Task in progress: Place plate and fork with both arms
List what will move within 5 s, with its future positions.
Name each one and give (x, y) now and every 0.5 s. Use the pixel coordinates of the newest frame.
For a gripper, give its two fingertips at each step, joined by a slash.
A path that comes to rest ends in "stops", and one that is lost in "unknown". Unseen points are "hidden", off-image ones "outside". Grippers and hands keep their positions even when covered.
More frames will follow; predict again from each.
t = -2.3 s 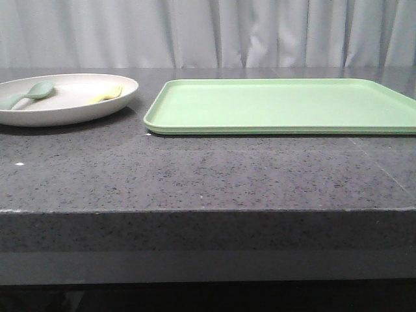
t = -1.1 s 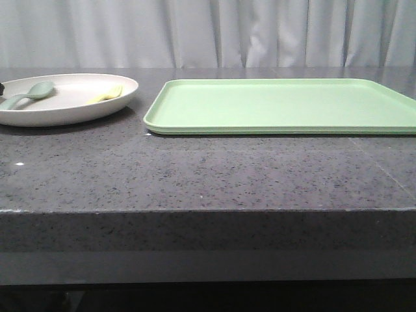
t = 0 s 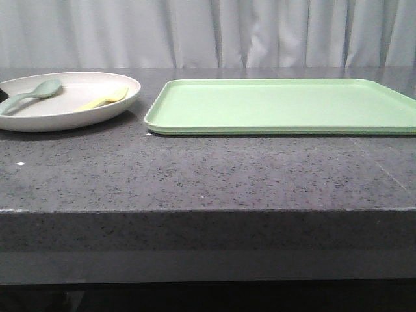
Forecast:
cream round plate: (63, 101) (125, 65) (186, 43) (245, 73) (289, 95) stops
yellow plastic fork: (103, 100) (167, 62) (228, 40) (280, 72) (319, 97) stops
pale green spoon: (32, 95) (92, 60) (151, 39) (205, 67) (245, 88) stops
robot's left gripper: outside (29, 58)/(30, 56) (126, 40)/(128, 39) (186, 61)/(188, 60) (211, 93)/(220, 87) (200, 51)/(220, 41) outside outside outside stops
robot's right gripper: outside outside outside outside outside outside outside outside (365, 6)/(402, 12) (337, 40)/(373, 42) (312, 64)/(342, 68)

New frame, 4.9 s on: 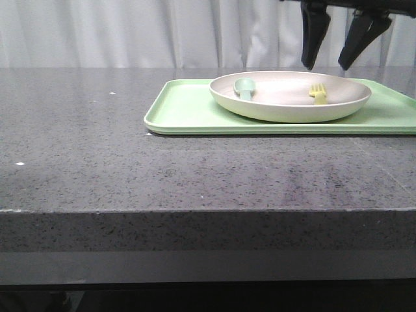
yellow plastic fork: (320, 97) (320, 97) (320, 97) (320, 97) (320, 97) (319, 98) (328, 67) (396, 48) (397, 87) (394, 106) (393, 108)
robot's right gripper: (315, 56)/(346, 59) (316, 78)/(336, 80) (316, 77)/(332, 79) (318, 79)/(334, 82) (313, 93)/(328, 95) (315, 93)/(326, 95) (313, 63)/(323, 65) (388, 39)/(400, 39) (398, 84)/(409, 85) (385, 96)/(402, 98) (382, 63)/(404, 66)

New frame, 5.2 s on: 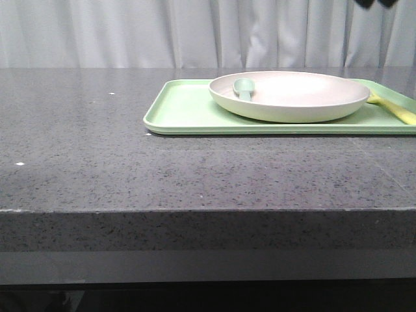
robot's right gripper: outside/(394, 2) outside outside outside outside stops

